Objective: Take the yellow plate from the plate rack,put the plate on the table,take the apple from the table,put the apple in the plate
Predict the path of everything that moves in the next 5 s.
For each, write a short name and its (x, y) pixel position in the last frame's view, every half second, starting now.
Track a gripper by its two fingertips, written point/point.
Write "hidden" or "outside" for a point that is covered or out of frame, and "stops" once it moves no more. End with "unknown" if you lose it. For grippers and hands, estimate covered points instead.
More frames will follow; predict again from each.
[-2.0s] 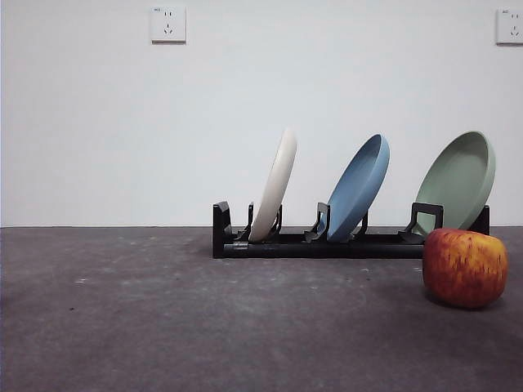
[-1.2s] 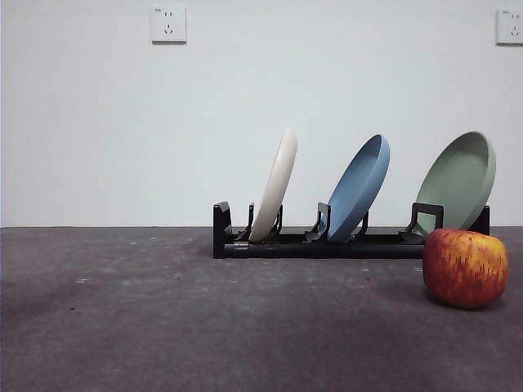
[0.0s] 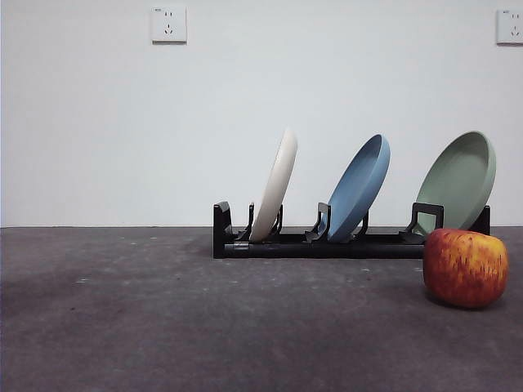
pale cream plate: (274, 186) (274, 186) (274, 186) (274, 186) (269, 170) (248, 111) (232, 124) (280, 249) (281, 278) (282, 281) (283, 283)
left gripper: outside (173, 15)/(218, 2) (261, 125)/(306, 102) (271, 163)/(303, 154) (279, 137)/(291, 138) (262, 70)/(272, 73) (262, 102)/(266, 112) (317, 253)/(311, 269) outside outside outside
right gripper: outside outside outside outside outside outside outside outside outside (469, 110)/(521, 140) (441, 197)/(517, 216)

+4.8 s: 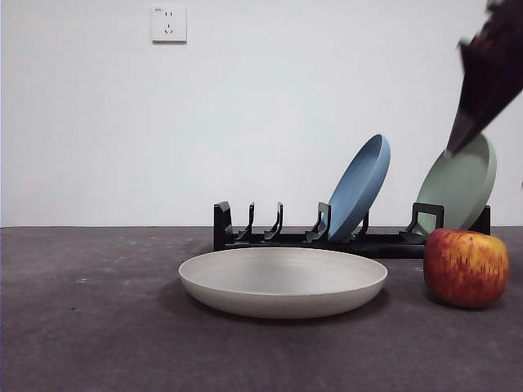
red and yellow apple: (465, 268) (467, 269) (463, 262) (397, 144) (302, 243) (303, 258) stops
right gripper: (448, 156)/(521, 186) (429, 265)/(509, 266) (426, 268)/(501, 264) (359, 150)/(431, 149) (270, 252)/(337, 238) (272, 266)/(340, 250) (288, 187)/(360, 188) (351, 84)/(425, 113) (437, 1)/(508, 60) outside outside

